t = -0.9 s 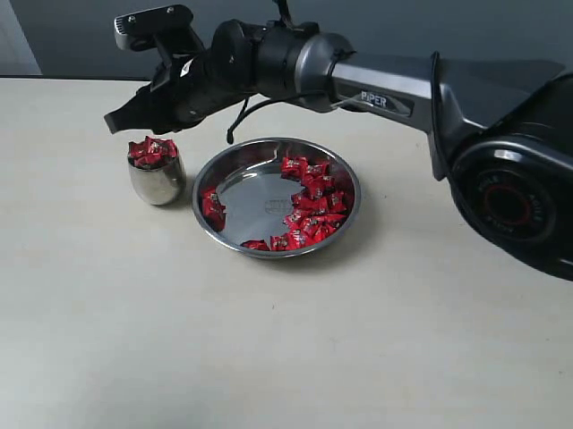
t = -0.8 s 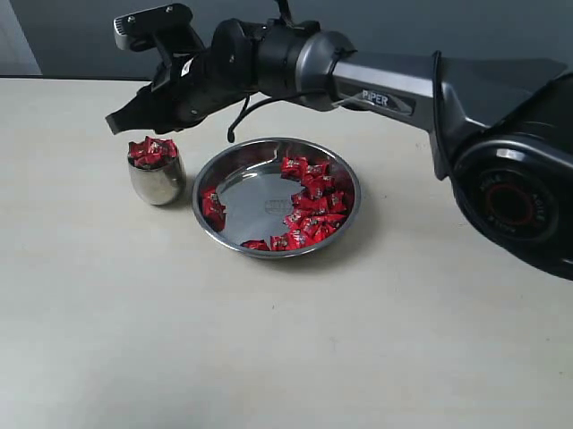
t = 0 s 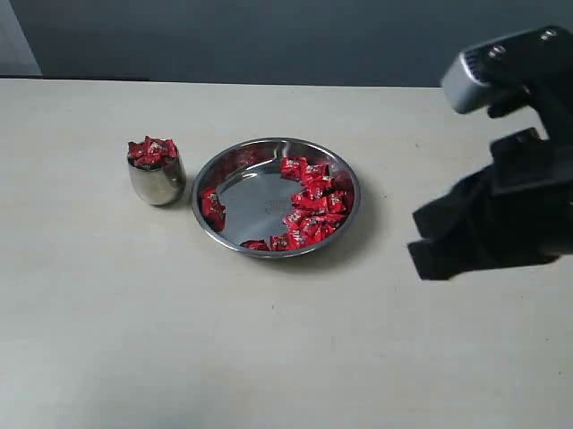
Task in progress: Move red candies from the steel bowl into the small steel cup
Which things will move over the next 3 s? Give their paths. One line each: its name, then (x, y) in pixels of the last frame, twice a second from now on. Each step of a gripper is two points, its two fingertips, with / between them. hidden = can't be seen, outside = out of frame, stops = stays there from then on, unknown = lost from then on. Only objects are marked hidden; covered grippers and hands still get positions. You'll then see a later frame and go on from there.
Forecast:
robot's right gripper: (407, 214)/(407, 214) outside outside outside stops

